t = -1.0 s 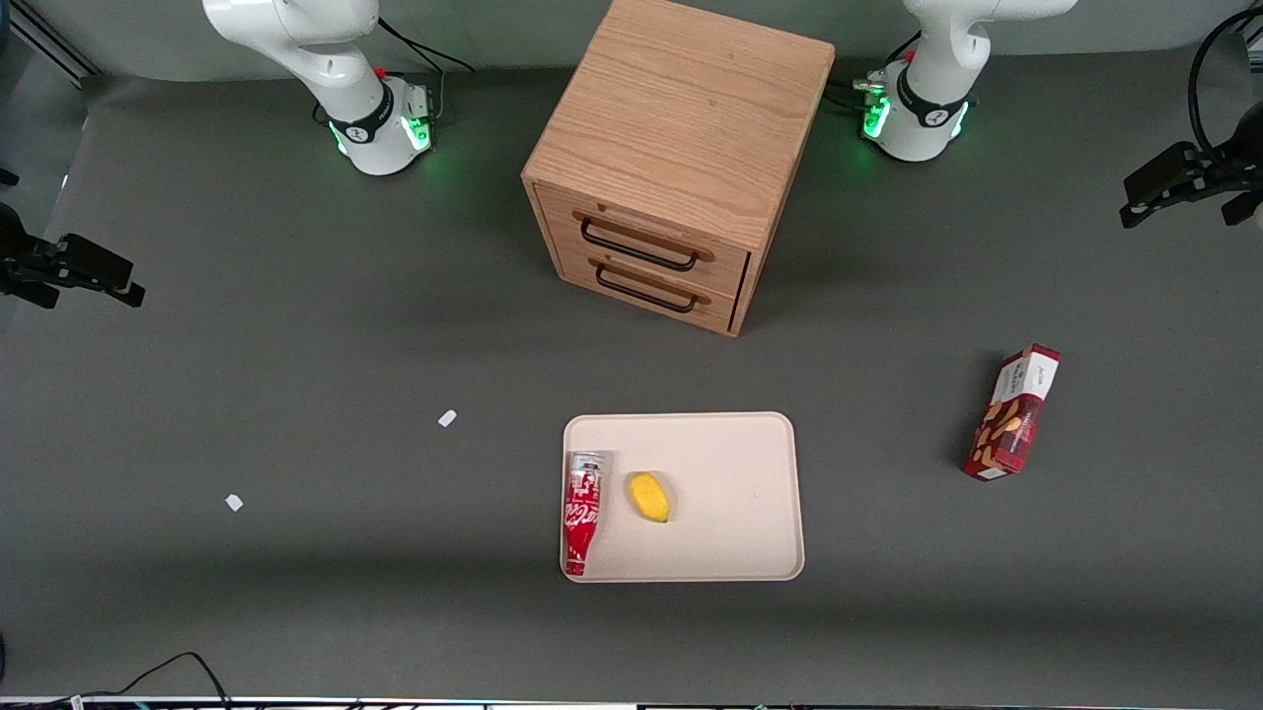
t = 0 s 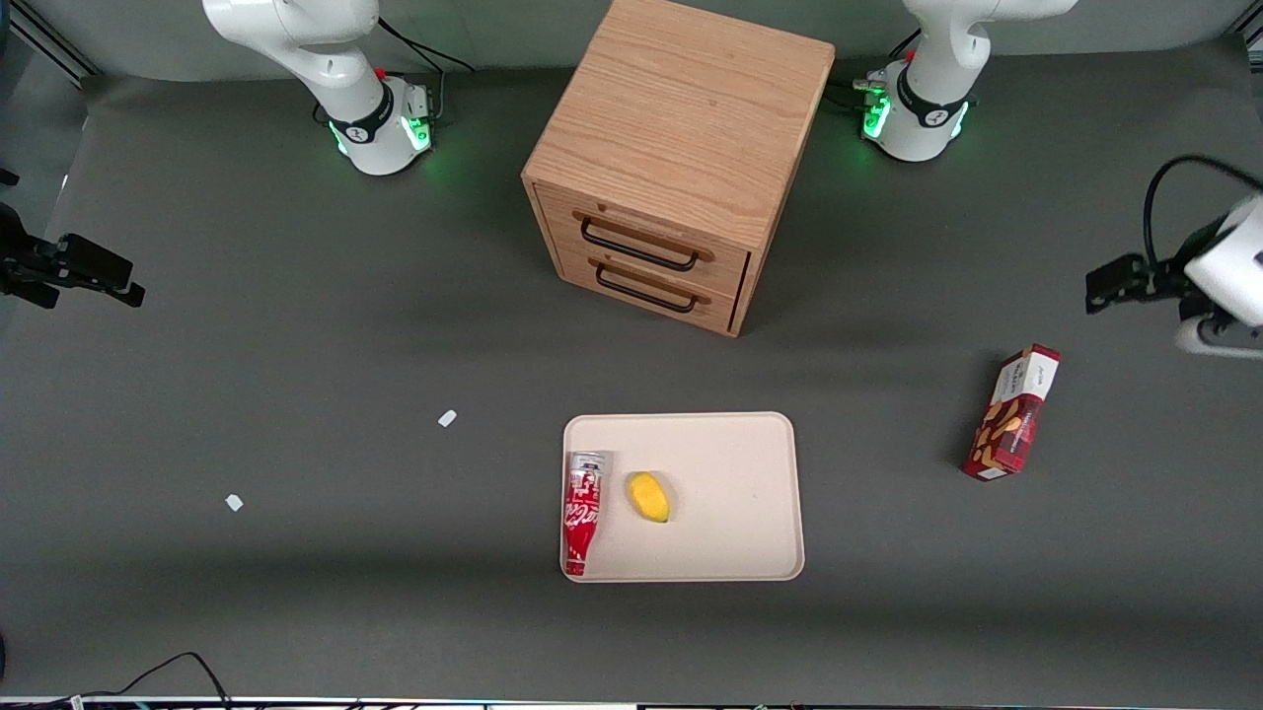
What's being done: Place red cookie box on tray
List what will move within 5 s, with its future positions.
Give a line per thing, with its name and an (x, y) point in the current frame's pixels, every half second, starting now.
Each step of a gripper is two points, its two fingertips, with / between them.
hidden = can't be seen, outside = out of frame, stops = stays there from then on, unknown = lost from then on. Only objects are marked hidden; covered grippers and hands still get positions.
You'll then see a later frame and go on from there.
red cookie box: (1012, 412) (1012, 412) (1012, 412) (1012, 412) (1017, 416) (1016, 424) (1013, 432) (907, 440) (811, 473) (786, 483) (777, 485)
gripper: (1092, 305)/(1178, 312) (1086, 365)/(1164, 380) (1018, 401)/(1082, 418) (998, 409)/(1053, 428) (1008, 417)/(1025, 423) (1013, 416)/(1025, 420) (1016, 433)/(1027, 436) (892, 443)/(904, 445) (798, 477)/(808, 478) (779, 486)/(789, 486) (769, 487)/(781, 487)

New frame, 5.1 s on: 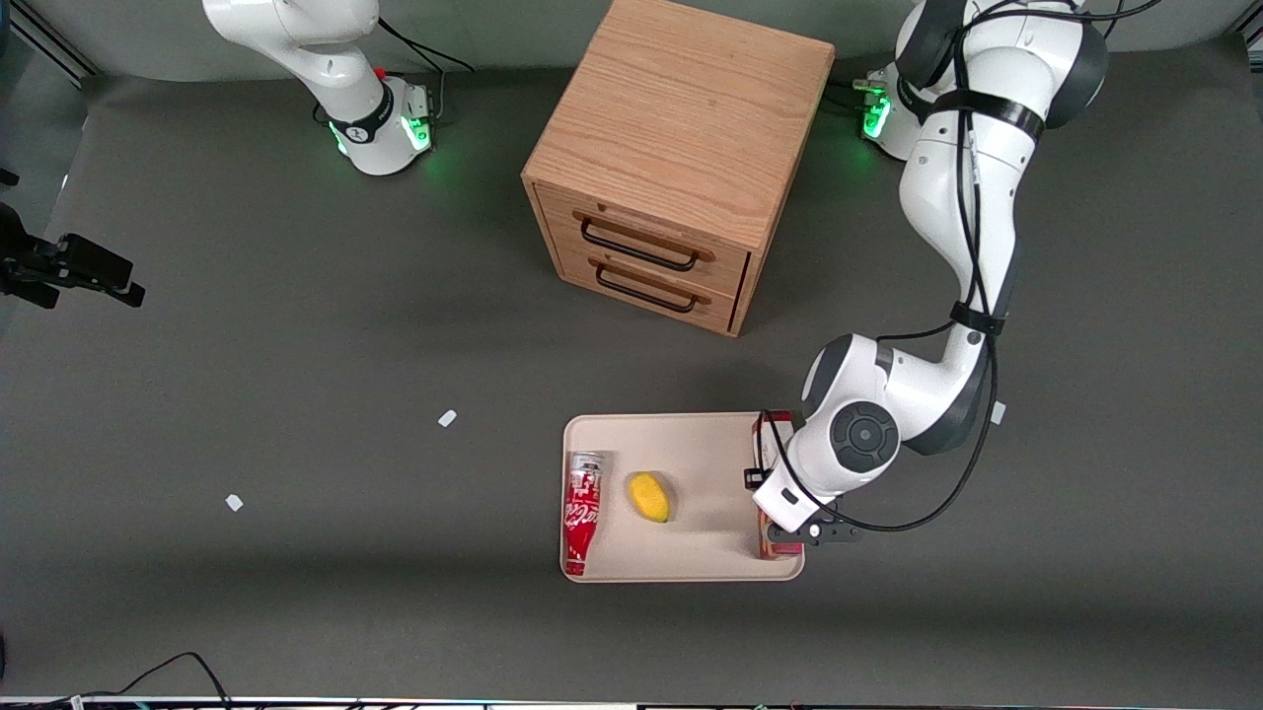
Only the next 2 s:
gripper: (767, 488)/(782, 488) (749, 494)/(805, 493) (760, 493)/(820, 489) (913, 410)/(985, 399) (1065, 284)/(1149, 273)

